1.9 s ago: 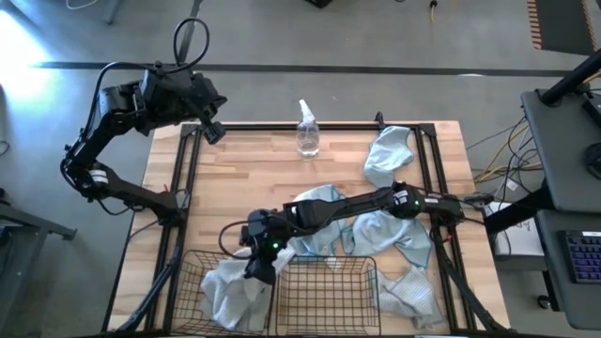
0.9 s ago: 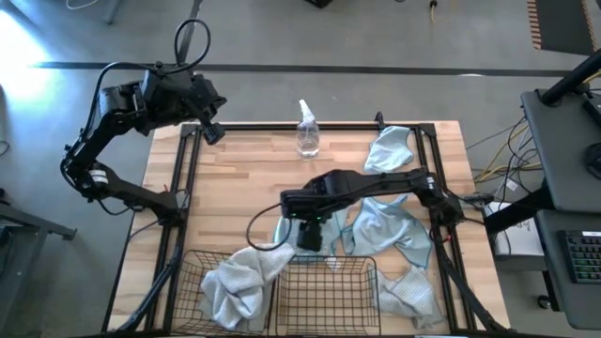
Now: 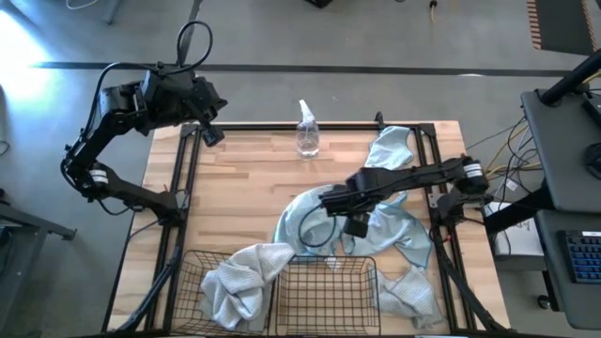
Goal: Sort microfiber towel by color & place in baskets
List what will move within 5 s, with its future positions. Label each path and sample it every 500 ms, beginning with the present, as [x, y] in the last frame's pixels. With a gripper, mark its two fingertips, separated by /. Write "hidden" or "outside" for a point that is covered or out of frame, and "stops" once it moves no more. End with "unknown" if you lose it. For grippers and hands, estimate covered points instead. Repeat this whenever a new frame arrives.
light blue towel: [387, 231] [387, 231] [387, 231] [387, 231] [387, 230] [385, 229] [377, 221] [368, 214] [344, 243] [322, 273] [319, 299]
robot's right gripper: [359, 211]/[361, 200] [374, 210]/[377, 201] [383, 213]/[387, 204] [381, 218]/[386, 208] [382, 221]/[386, 211] [382, 220]/[384, 215] [378, 215]/[379, 215] [359, 206]/[359, 205] [335, 214]/[336, 214] [333, 276]/[333, 275] [332, 286]/[332, 285]

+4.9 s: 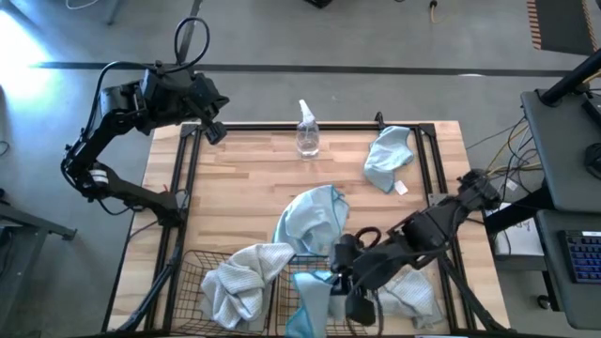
light blue towel: [316, 302] [332, 285] [328, 295] stops
light blue towel: [311, 222] [311, 222] [311, 222] [311, 222] [311, 222] [311, 222] [310, 222] [308, 222] [302, 225] [298, 226] [289, 226]
robot's left gripper: [227, 99]/[227, 99] [227, 100]/[227, 100] [228, 100]/[228, 100] [231, 100]/[231, 100] [237, 102]/[237, 102] [245, 105]/[245, 105] [245, 105]/[245, 105] [245, 105]/[245, 105] [245, 105]/[245, 105] [244, 105]/[244, 105] [239, 110]/[239, 110]
robot's right gripper: [329, 292]/[329, 291] [342, 281]/[342, 278] [341, 273]/[344, 262] [329, 224]/[333, 214] [328, 211]/[334, 200] [325, 217]/[331, 206] [323, 223]/[329, 213] [324, 228]/[329, 218] [313, 228]/[316, 222] [306, 225]/[306, 225] [299, 226]/[299, 226]

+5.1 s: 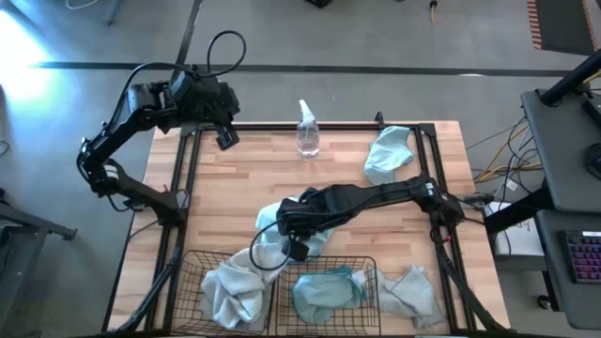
light blue towel: [287, 226] [292, 250] [309, 264] [323, 277] [330, 288] [333, 294] stops
robot's left gripper: [238, 109]/[238, 109] [232, 109]/[232, 109] [228, 109]/[228, 109] [225, 112]/[225, 112] [221, 112]/[221, 112] [220, 112]/[220, 112] [223, 115]/[223, 115] [223, 115]/[223, 115] [223, 115]/[223, 115] [228, 113]/[228, 113] [230, 114]/[230, 114]
robot's right gripper: [294, 228]/[294, 228] [303, 250]/[303, 250] [319, 288]/[319, 287] [350, 271]/[350, 271] [353, 294]/[353, 293] [346, 299]/[348, 291] [325, 250]/[328, 242] [316, 224]/[318, 217] [305, 219]/[309, 210] [306, 214]/[310, 205] [301, 222]/[305, 214]

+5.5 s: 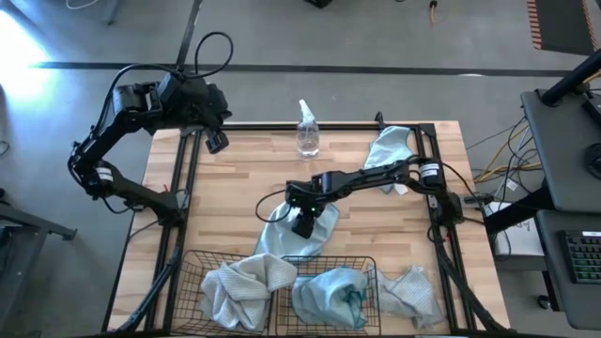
light blue towel: [298, 228] [298, 228] [295, 226] [290, 225] [286, 225] [291, 239] [297, 284] [311, 300] [327, 293] [332, 290] [333, 290]
robot's left gripper: [230, 114]/[230, 114] [230, 114]/[230, 114] [228, 114]/[228, 114] [224, 114]/[224, 114] [216, 116]/[216, 116] [202, 115]/[202, 115] [194, 115]/[194, 115] [193, 116]/[193, 116] stops
robot's right gripper: [301, 223]/[304, 216] [302, 220]/[302, 219] [298, 221]/[298, 221] [287, 214]/[287, 214] [287, 209]/[287, 209] [295, 227]/[295, 227] [305, 279]/[305, 279] [316, 289]/[316, 288] [333, 277]/[333, 277] [335, 282]/[335, 282] [335, 295]/[337, 290]

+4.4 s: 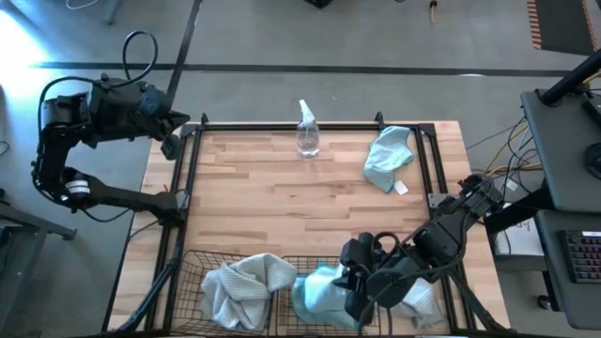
robot's left gripper: [189, 118]/[189, 118] [190, 118]/[190, 118] [190, 118]/[190, 118] [191, 119]/[191, 119] [190, 119]/[190, 119] [195, 117]/[195, 117] [206, 115]/[206, 115] [206, 113]/[206, 113] [202, 113]/[202, 113] [199, 112]/[199, 112] [197, 109]/[197, 109]
robot's right gripper: [335, 281]/[335, 281] [337, 296]/[337, 292] [333, 296]/[335, 287] [333, 286]/[336, 278] [332, 269]/[334, 261] [326, 255]/[328, 248] [325, 218]/[327, 212] [338, 173]/[341, 166] [346, 136]/[350, 130] [381, 100]/[386, 94] [390, 108]/[395, 105]

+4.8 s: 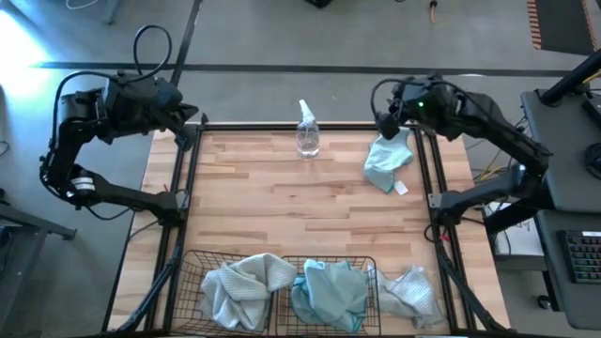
robot's right gripper: [389, 100]/[394, 95] [385, 122]/[389, 119] [384, 150]/[389, 148] [385, 163]/[390, 161] [389, 177]/[393, 176] [379, 169]/[386, 166] [378, 169]/[387, 164] [379, 178]/[388, 172] [373, 170]/[379, 166] [372, 168]/[374, 167] [372, 168]/[372, 168]

